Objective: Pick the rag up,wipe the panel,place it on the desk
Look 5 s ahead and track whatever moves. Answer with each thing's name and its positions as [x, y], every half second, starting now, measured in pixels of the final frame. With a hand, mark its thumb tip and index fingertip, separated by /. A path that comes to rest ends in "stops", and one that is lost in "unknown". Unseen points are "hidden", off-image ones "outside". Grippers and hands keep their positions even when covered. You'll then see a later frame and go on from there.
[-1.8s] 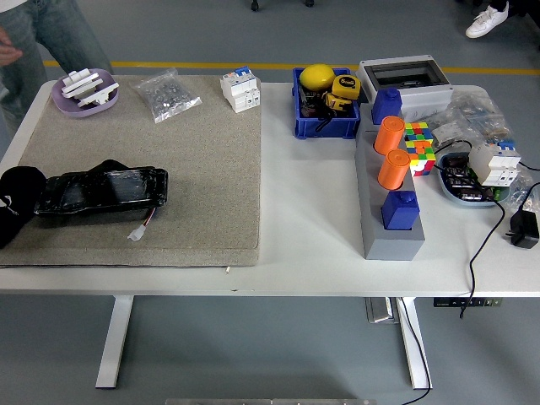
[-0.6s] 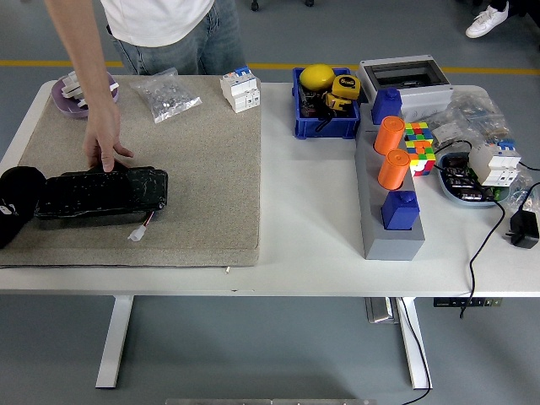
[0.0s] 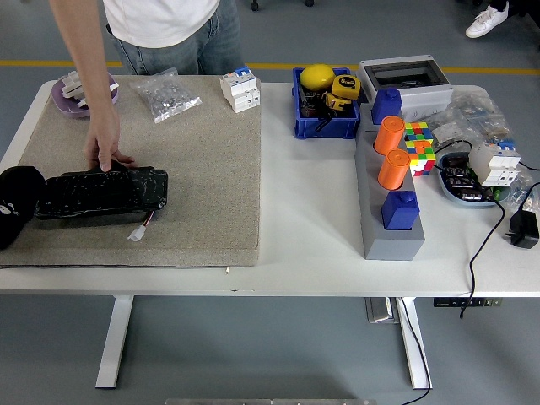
black rag: [10, 207] [6, 205] [3, 172] [17, 182] [33, 191] [67, 189] [110, 187] [133, 189] [133, 190] [92, 189] [50, 192]
five-fingered robot hand: [7, 208]/[23, 184] [3, 209]/[15, 181] [0, 178]/[13, 148] [18, 186]/[32, 155] [37, 193]/[52, 161] [70, 193]/[87, 161] [111, 192]/[129, 161] [134, 195]/[155, 164] [134, 196]/[155, 164] [95, 196]/[111, 160] [55, 199]/[68, 161]

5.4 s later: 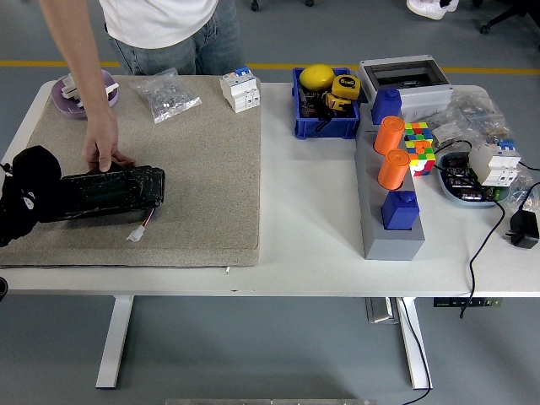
black rag: [23, 195] [30, 194] [78, 191] [124, 190] [135, 192] [104, 191] [66, 195] [29, 198] [47, 193] [90, 192] [127, 191]
five-fingered robot hand: [28, 202]/[39, 164] [34, 199]/[46, 164] [80, 197]/[95, 163] [125, 198]/[143, 165] [137, 199]/[155, 166] [103, 199]/[118, 163] [67, 203]/[79, 165] [33, 206]/[43, 167] [46, 201]/[58, 163] [88, 199]/[102, 163] [129, 199]/[146, 164]

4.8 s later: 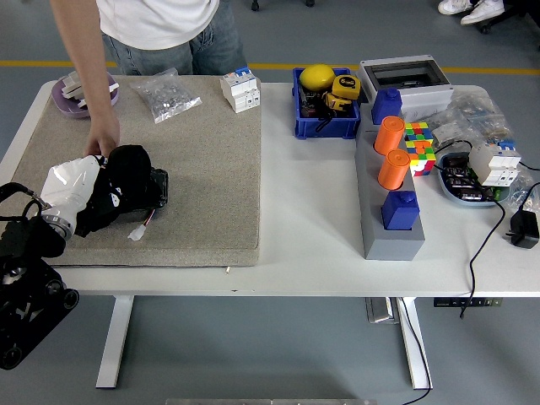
black rag: [114, 190] [148, 192] [138, 189] [97, 187] [65, 189] [30, 193] [13, 195] [9, 207] stops
human hand: [106, 170]/[121, 166] [107, 170]/[120, 166] [106, 170]/[119, 166] [105, 170]/[121, 166] [105, 170]/[121, 165] [105, 170]/[121, 165] [103, 135]/[111, 156] outside outside outside outside
five-fingered robot hand: [115, 198]/[131, 163] [149, 200]/[168, 165] [139, 198]/[157, 163] [96, 196]/[109, 159] [66, 198]/[77, 160] [33, 201]/[42, 163] [14, 205]/[26, 170] [8, 217]/[21, 184] [12, 218]/[25, 187] [13, 215]/[28, 185] [10, 212]/[28, 185]

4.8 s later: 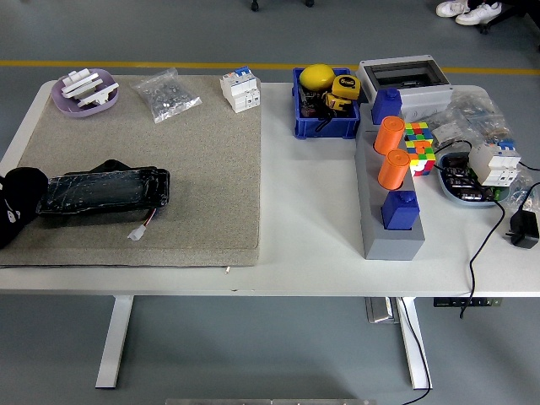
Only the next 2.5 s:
robot's left hand: [6, 198] [5, 189] outside outside outside outside

